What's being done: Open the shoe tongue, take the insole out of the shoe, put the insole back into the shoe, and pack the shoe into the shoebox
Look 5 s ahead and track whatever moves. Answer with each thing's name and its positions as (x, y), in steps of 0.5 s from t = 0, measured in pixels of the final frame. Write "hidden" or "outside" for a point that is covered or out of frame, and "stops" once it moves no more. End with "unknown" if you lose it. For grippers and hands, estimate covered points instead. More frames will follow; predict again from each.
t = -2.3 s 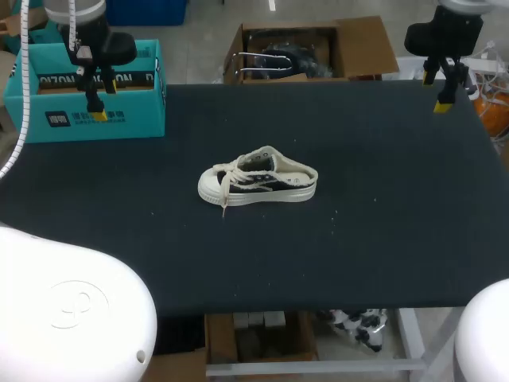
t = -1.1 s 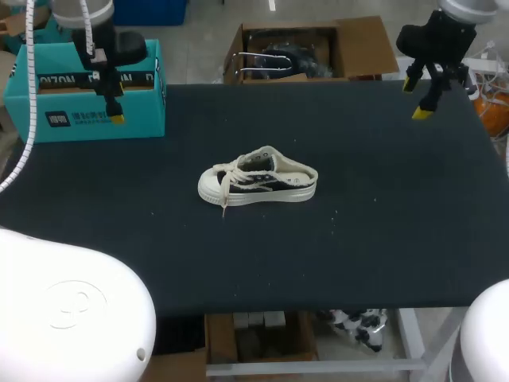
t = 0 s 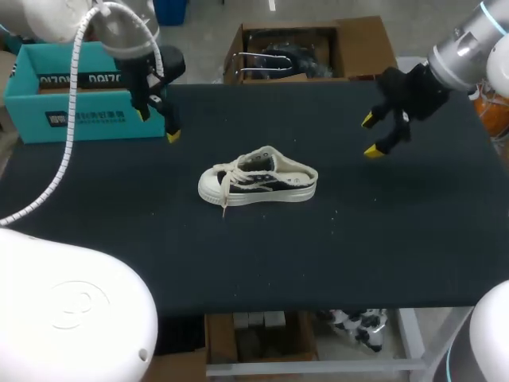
robot's left gripper: (160, 123) (201, 135) (223, 142) (229, 150) (230, 153) (232, 155) (249, 159) (262, 155) (265, 159) (261, 151) (236, 167)
robot's right gripper: (371, 137) (349, 160) (328, 173) (311, 181) (301, 182) stops

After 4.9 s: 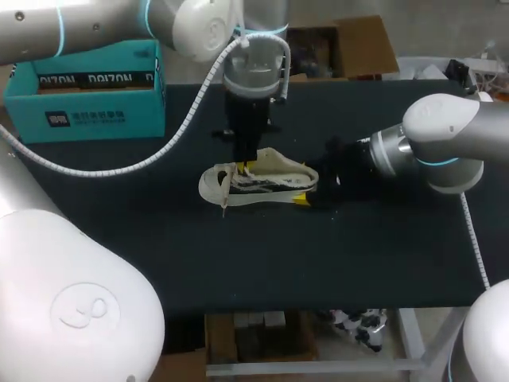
robot's left gripper: (242, 164) (221, 168) (223, 162) (236, 135) (254, 130) (257, 135) (263, 154) (265, 174) (264, 184) (264, 191) (261, 188)

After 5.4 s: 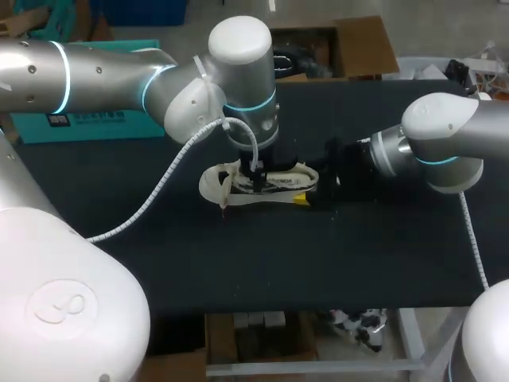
blue and white insole: (262, 183) (263, 181) (265, 177) (268, 175) (270, 176) (271, 177) (272, 176) (275, 171) (281, 164) (291, 152) (292, 131)
robot's left gripper: (263, 184) (265, 178) (267, 176) (268, 164) (280, 166) (293, 171) (303, 171) (303, 163) (307, 153) (317, 139) (323, 103)
robot's right gripper: (300, 184) (301, 183) (301, 183) (300, 184) (300, 184) (300, 184) (300, 184) (300, 184) (301, 184) (310, 182) (336, 170)

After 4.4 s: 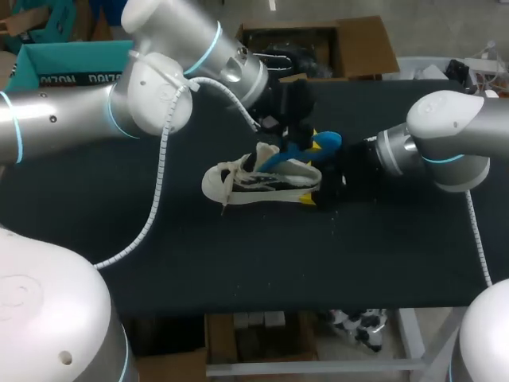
black and white canvas shoe: (261, 177) (261, 177) (261, 177) (261, 177) (261, 177) (261, 177) (261, 177) (262, 176) (266, 173) (270, 171) (274, 180)
blue and white insole: (290, 157) (292, 135) (293, 114) (277, 98) (237, 91) (200, 91) (177, 97) (162, 101) (165, 100) (168, 99) (197, 81)
robot's left gripper: (315, 142) (324, 112) (308, 86) (277, 67) (228, 62) (187, 60) (167, 63) (141, 74) (143, 74) (156, 68) (188, 50)
robot's right gripper: (306, 183) (332, 174) (343, 160) (342, 139) (322, 132) (305, 135) (281, 144) (274, 148) (275, 151) (283, 147) (288, 158)

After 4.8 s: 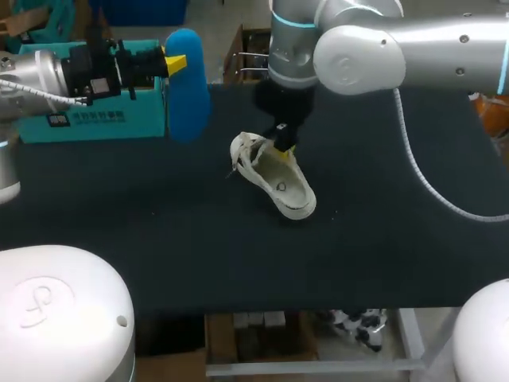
black and white canvas shoe: (274, 174) (275, 188) (280, 192) stops
blue and white insole: (188, 86) (212, 72) (218, 74) (233, 86) (245, 101) (257, 121) (261, 127) (265, 130) (272, 135) (279, 143) (276, 157)
robot's left gripper: (176, 57) (201, 43) (210, 43) (224, 57) (237, 63) (253, 105) (257, 106) (259, 108) (268, 106) (277, 116) (266, 125)
robot's right gripper: (287, 151) (290, 168) (295, 175) (311, 173) (320, 173) (348, 179) (357, 175) (356, 176) (359, 181) stops

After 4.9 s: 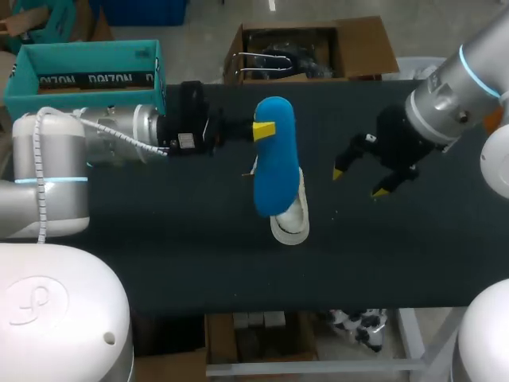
blue and white insole: (276, 158) (275, 157) (274, 156) (273, 156) (273, 156) (273, 156) (279, 158) (285, 162) (290, 165) (294, 170) (298, 183)
robot's left gripper: (267, 123) (262, 122) (260, 120) (260, 120) (260, 120) (260, 120) (263, 123) (278, 138) (282, 143) (280, 147) (250, 143)
robot's right gripper: (359, 183) (360, 185) (364, 183) (349, 178) (351, 184) (341, 178) (329, 186) (315, 193) (310, 195) (311, 194) (313, 206)

